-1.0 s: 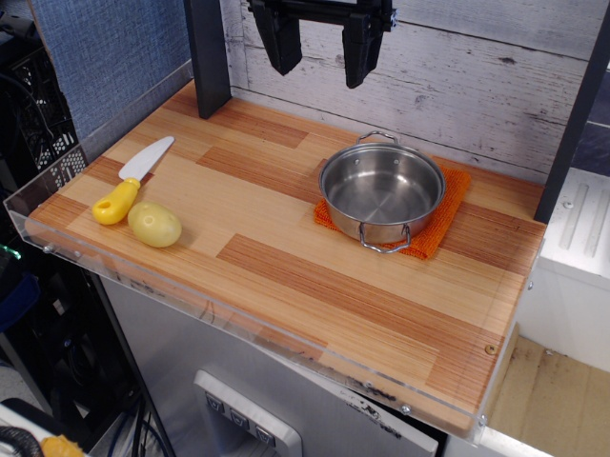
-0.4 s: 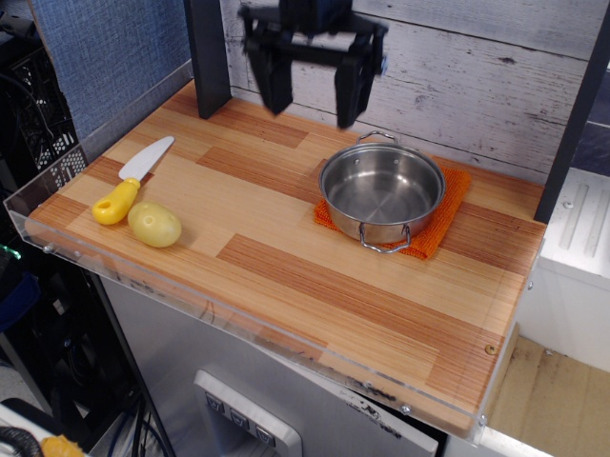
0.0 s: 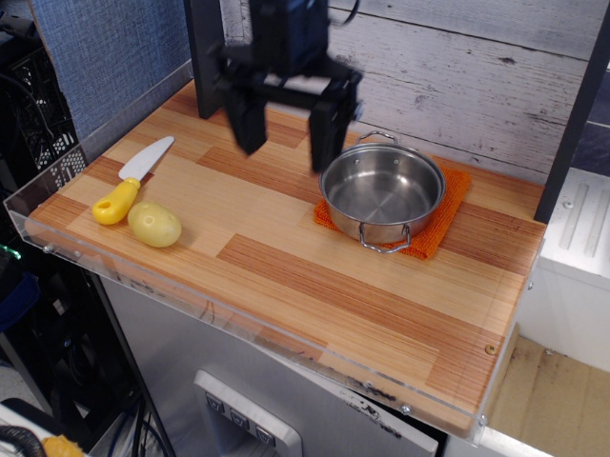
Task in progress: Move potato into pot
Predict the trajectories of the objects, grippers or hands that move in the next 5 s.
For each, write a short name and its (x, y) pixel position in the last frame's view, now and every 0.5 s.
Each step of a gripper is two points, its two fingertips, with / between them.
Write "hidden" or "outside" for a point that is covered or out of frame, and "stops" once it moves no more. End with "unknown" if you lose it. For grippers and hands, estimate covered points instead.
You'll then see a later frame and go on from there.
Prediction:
yellow potato: (154, 225) (154, 225) (154, 225) (154, 225) (154, 225) (166, 226) (186, 228) (235, 113) (328, 83) (362, 126) (377, 163)
black robot gripper: (251, 152)/(320, 170) (195, 190)/(265, 207) (151, 206)/(220, 217) (122, 227)/(190, 232) (121, 236)/(188, 238) (137, 236)/(199, 238) (161, 233)/(215, 237) (207, 121)/(269, 125) (306, 84)/(357, 98) (338, 128)/(389, 142) (351, 162)/(406, 177)

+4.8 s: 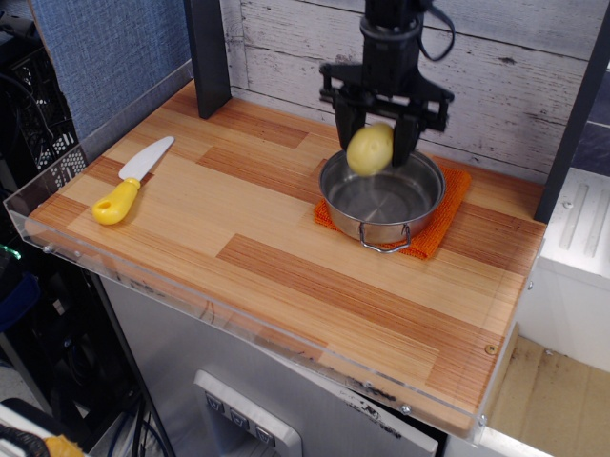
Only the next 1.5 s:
yellow potato: (371, 149) (384, 180) (391, 190) (396, 198)
black robot gripper: (348, 149)/(398, 165) (355, 174)/(414, 189) outside outside

